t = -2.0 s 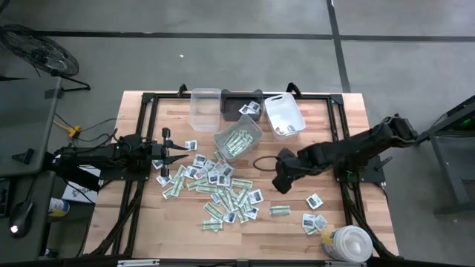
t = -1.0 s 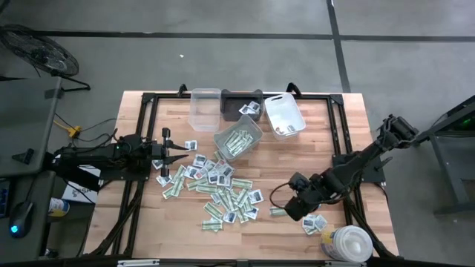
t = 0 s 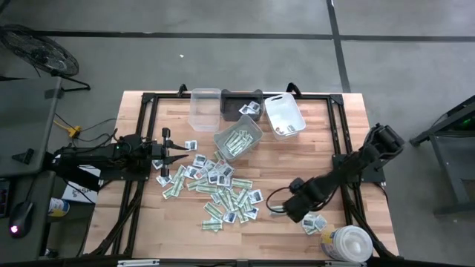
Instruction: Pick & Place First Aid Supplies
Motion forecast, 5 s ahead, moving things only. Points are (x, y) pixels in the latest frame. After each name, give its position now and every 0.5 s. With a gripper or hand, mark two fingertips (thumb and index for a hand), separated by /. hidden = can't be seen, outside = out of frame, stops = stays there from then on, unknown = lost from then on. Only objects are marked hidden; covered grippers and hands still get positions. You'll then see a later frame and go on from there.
robot's right gripper: (304, 208)/(311, 202) (306, 206)/(312, 200) (306, 208)/(312, 202) (310, 203)/(312, 201) (310, 201)/(310, 201) (303, 195)/(303, 195) (300, 198)/(300, 198) (295, 196)/(295, 196) (291, 189)/(291, 189) (282, 175)/(282, 175) (274, 143)/(274, 143)

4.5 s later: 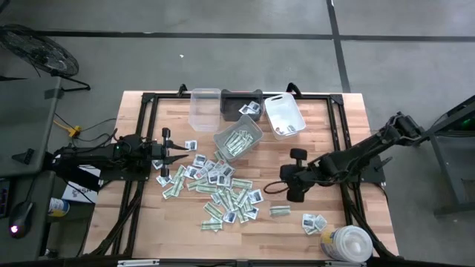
human hand: outside outside (248, 266)/(259, 263) (239, 266)/(254, 260) (237, 264)/(251, 248) (242, 263)/(251, 244) (246, 264)/(252, 247) outside outside outside outside
robot's right gripper: (282, 175)/(282, 175) (274, 143)/(274, 143) (258, 113)/(258, 113) (240, 97)/(240, 97) (240, 98)/(240, 98) (246, 101)/(246, 101) (243, 102)/(248, 100) (252, 112)/(258, 107) (252, 142)/(257, 135) (253, 176)/(257, 168) (267, 197)/(275, 192)

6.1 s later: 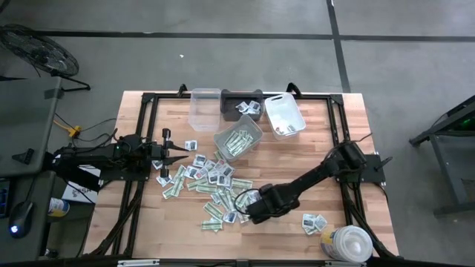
robot's right gripper: (267, 214)/(277, 210) (273, 212)/(277, 211) (272, 210)/(273, 210) (257, 187)/(257, 187) (247, 151)/(247, 151) (240, 141)/(240, 141) (238, 140)/(238, 140) (236, 142)/(239, 138) (238, 152)/(245, 145) (264, 166)/(273, 160) (271, 188)/(281, 182)

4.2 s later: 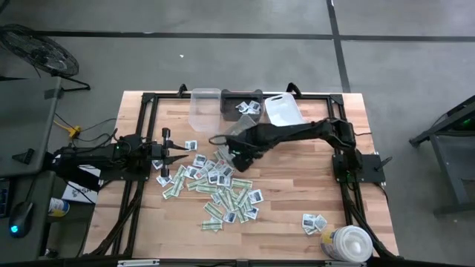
robot's right gripper: (250, 159)/(257, 152) (267, 173)/(276, 167) (276, 198)/(286, 194) (291, 219)/(301, 216) (297, 217)/(308, 215) (297, 221)/(307, 219) (298, 222)/(304, 221) (300, 220)/(300, 220) (288, 206)/(288, 206) (271, 176)/(271, 176) (258, 150)/(258, 150)

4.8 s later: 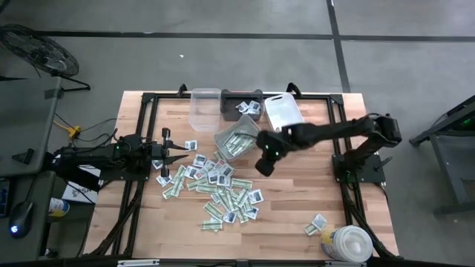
robot's right gripper: (262, 161)/(262, 161) (248, 128)/(248, 128) (245, 105)/(245, 105) (244, 102)/(244, 102) (247, 104)/(250, 98) (253, 116)/(258, 110) (267, 137)/(272, 131) (277, 170)/(283, 165) (286, 191)/(293, 187) (294, 207)/(302, 204) (306, 225)/(315, 222)

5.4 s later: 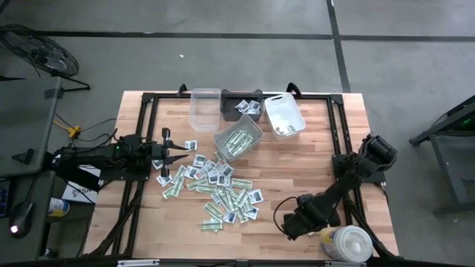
white square wipe packet: hidden (319, 222) (318, 222) (315, 222) (302, 212) hidden hidden (254, 196) (251, 186) (248, 174) (246, 163)
green wrapped bandage: (314, 227) (314, 227) (314, 227) (312, 230) (302, 219) (291, 204) (287, 199) stops
robot's right gripper: (308, 227)/(316, 226) (312, 222)/(321, 221) (311, 224)/(320, 223) (309, 222)/(313, 221) (300, 209)/(300, 209) (281, 189)/(281, 189) (256, 196)/(256, 196) (253, 200)/(253, 200) (248, 184)/(248, 184) (244, 164)/(244, 164) (246, 159)/(246, 159)

